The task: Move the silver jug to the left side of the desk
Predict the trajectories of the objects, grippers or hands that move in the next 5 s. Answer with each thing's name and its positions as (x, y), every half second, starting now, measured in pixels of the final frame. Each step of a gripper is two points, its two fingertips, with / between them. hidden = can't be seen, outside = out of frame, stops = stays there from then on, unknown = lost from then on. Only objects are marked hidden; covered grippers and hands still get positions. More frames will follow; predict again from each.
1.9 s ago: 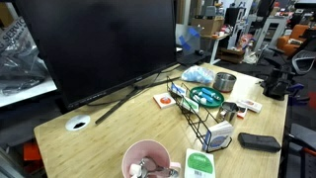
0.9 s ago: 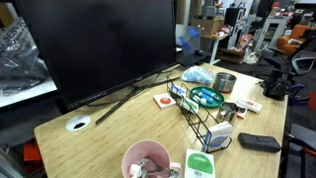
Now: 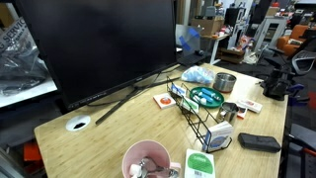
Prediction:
gripper: (248, 35)/(250, 37) (247, 67)/(253, 74) (245, 70)/(253, 78) (239, 77)/(248, 87) (237, 96)/(253, 107) (234, 96)/(250, 107) (229, 99)/(248, 112) (227, 101)/(246, 113) (220, 99)/(238, 112) (215, 103)/(232, 116) (211, 104)/(227, 117)

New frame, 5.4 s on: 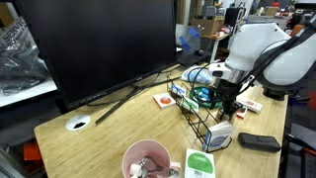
silver jug: (228, 113) (227, 113) (227, 111) (223, 97) (220, 83) (203, 89) (189, 98) (187, 102) (182, 109) (174, 118) (170, 127)
gripper: (211, 109)/(222, 118) (213, 113)/(215, 115) (218, 114)/(221, 116) (223, 99)/(226, 102) (211, 78)/(214, 81) (189, 86)/(194, 90) (179, 100)/(185, 103) (180, 101)/(185, 104) (176, 115)/(182, 117) (166, 128)/(171, 130) (161, 134)/(166, 135)

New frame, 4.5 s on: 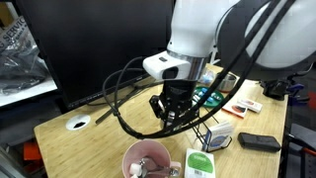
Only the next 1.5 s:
silver jug: (174, 119) (170, 128) stops
gripper: (165, 129)/(170, 131) (162, 134)/(166, 135) (158, 130)/(168, 133) (148, 111)/(171, 120)

